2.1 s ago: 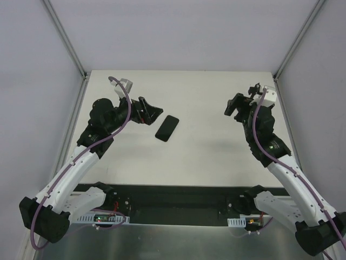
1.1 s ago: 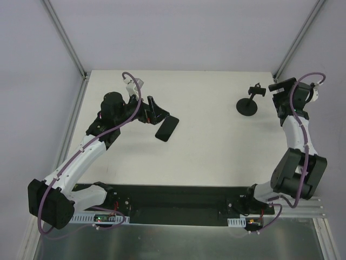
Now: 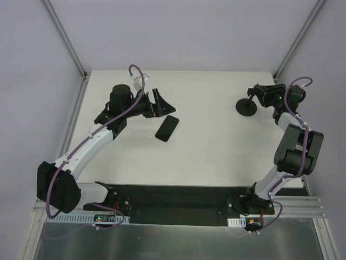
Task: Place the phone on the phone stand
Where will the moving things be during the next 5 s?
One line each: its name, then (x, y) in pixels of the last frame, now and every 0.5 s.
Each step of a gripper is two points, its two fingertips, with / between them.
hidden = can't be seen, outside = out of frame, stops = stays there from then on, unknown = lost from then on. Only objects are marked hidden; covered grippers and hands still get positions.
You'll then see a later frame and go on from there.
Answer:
black phone stand with round base: (249, 102) (227, 120) (202, 142) (201, 141) (198, 142) (197, 142) (196, 143) (196, 143) (195, 144) (190, 149) (190, 149)
robot's left gripper: (164, 109)/(176, 109) (166, 113)/(176, 114) (171, 118)/(180, 119) (181, 130)/(189, 131) (181, 130)/(189, 131) (181, 126)/(188, 129) (181, 128)/(187, 131) (182, 129)/(188, 133) stops
robot's right gripper: (256, 86)/(256, 92) (224, 112)/(225, 117) (205, 129)/(207, 133) (204, 128)/(204, 133) (202, 136)/(211, 144) (204, 135)/(214, 141) (204, 126)/(216, 122) (203, 128)/(210, 122) (203, 136)/(210, 133) (201, 142)/(210, 140) (194, 142)/(200, 143)

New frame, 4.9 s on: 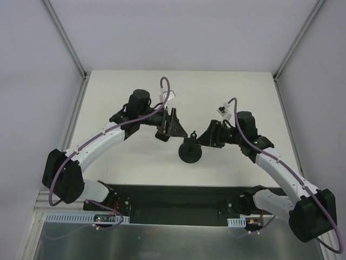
black phone stand with round base: (190, 149) (190, 149) (190, 148) (190, 148) (190, 148) (190, 148) (193, 147) (208, 138) (209, 134) stops
robot's right gripper: (194, 142)/(200, 143) (194, 141)/(196, 143) (193, 140)/(194, 142) (198, 142)/(206, 140) (193, 149)/(202, 142) (194, 146)/(199, 141) (194, 143)/(197, 141) (210, 134)/(214, 133) (212, 126)/(215, 125) (214, 128)/(217, 127) (212, 129)/(221, 126)

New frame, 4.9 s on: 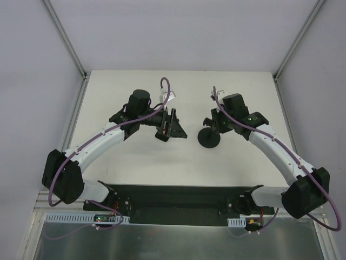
black phone: (167, 128) (167, 128) (167, 128) (167, 128) (167, 128) (167, 129) (168, 130) (167, 129) (168, 114) (177, 116) (179, 116)
robot's left gripper: (181, 131)/(188, 135) (170, 128)/(184, 131) (160, 127)/(177, 132) (163, 123)/(178, 130) (162, 127)/(176, 134) (163, 128)/(174, 134) (164, 129)/(174, 134) (163, 128)/(174, 134) (163, 111)/(176, 116) (170, 111)/(182, 120) (172, 111)/(184, 121)
robot's right gripper: (214, 128)/(218, 126) (209, 128)/(226, 121) (216, 148)/(233, 140) (217, 152)/(232, 144) (217, 152)/(232, 144) (216, 152)/(232, 145) (215, 151)/(231, 146) (213, 150)/(230, 146) (214, 132)/(232, 131) (197, 109)/(212, 113) (189, 107)/(198, 109)

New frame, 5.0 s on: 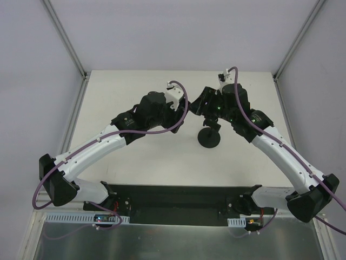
black phone: (179, 116) (180, 118) (183, 123) (193, 138) (196, 149) (196, 147) (196, 143) (196, 143) (194, 148) (193, 144) (180, 124)
robot's left gripper: (172, 112)/(184, 121) (174, 113)/(186, 122) (182, 117)/(190, 124) (189, 120)/(195, 137) (199, 150)/(198, 151) (199, 146)/(199, 147) (199, 143)/(199, 144) (199, 141)/(199, 148) (199, 145)/(199, 146) (199, 141)/(199, 142) (182, 116)/(183, 117)
robot's right gripper: (188, 107)/(197, 109) (183, 108)/(186, 109) (183, 113)/(184, 113) (199, 130)/(200, 130) (198, 142)/(198, 141) (195, 151)/(201, 138) (191, 153)/(192, 150) (190, 153)/(190, 152) (189, 158)/(189, 157) (189, 158)/(196, 146) (211, 140)/(228, 140)

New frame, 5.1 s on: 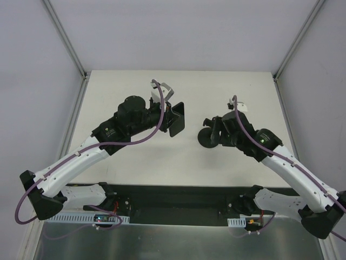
black phone: (177, 119) (174, 120) (175, 122) (177, 123) (184, 144) (193, 150) (193, 143) (192, 145) (191, 140) (189, 134) (187, 133)
black phone stand with round base: (210, 133) (210, 133) (210, 133) (206, 132) (183, 146) (177, 154) (176, 155) (176, 154) (182, 147) (191, 139) (188, 139)
robot's left gripper: (180, 115)/(181, 116) (177, 116)/(178, 117) (177, 117)/(178, 118) (179, 118)/(180, 119) (188, 141)/(188, 143) (196, 152)/(196, 154) (196, 144)/(195, 145) (195, 145)/(195, 146) (194, 136)/(194, 137) (192, 131)/(193, 132) (187, 126)/(188, 127)
robot's right gripper: (213, 136)/(228, 137) (215, 130)/(224, 132) (217, 127)/(222, 128) (218, 126)/(219, 127) (197, 134)/(197, 134) (188, 141)/(188, 141) (186, 143)/(186, 142) (188, 141)/(188, 141) (195, 134)/(195, 134) (203, 135)/(203, 135) (206, 136)/(209, 136)

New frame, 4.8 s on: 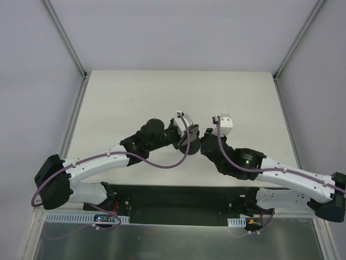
black phone: (189, 135) (185, 130) (183, 128) (186, 127) (187, 126) (187, 126) (186, 126) (189, 125) (209, 119) hidden hidden
black phone stand with round base: (190, 141) (184, 135) (182, 134) (182, 136) (182, 136) (183, 136) (183, 136) (185, 135) (206, 131) (267, 139) (282, 165)
robot's left gripper: (191, 131)/(192, 132) (187, 126)/(188, 127) (187, 126)/(187, 127) (188, 120)/(194, 128) (170, 109)/(185, 123) (149, 100)/(168, 110) (151, 100)/(170, 110) (153, 101)/(171, 111) (154, 102)/(172, 112) (156, 105)/(173, 115) (158, 106)/(175, 117)
robot's right gripper: (202, 138)/(204, 138) (202, 143)/(212, 141) (194, 147)/(202, 141) (192, 148)/(203, 139) (188, 135)/(203, 125) (182, 128)/(198, 118) (178, 128)/(194, 119) (182, 125)/(196, 119) (213, 117)/(229, 116) (271, 124)/(288, 133) (295, 142)/(305, 158)

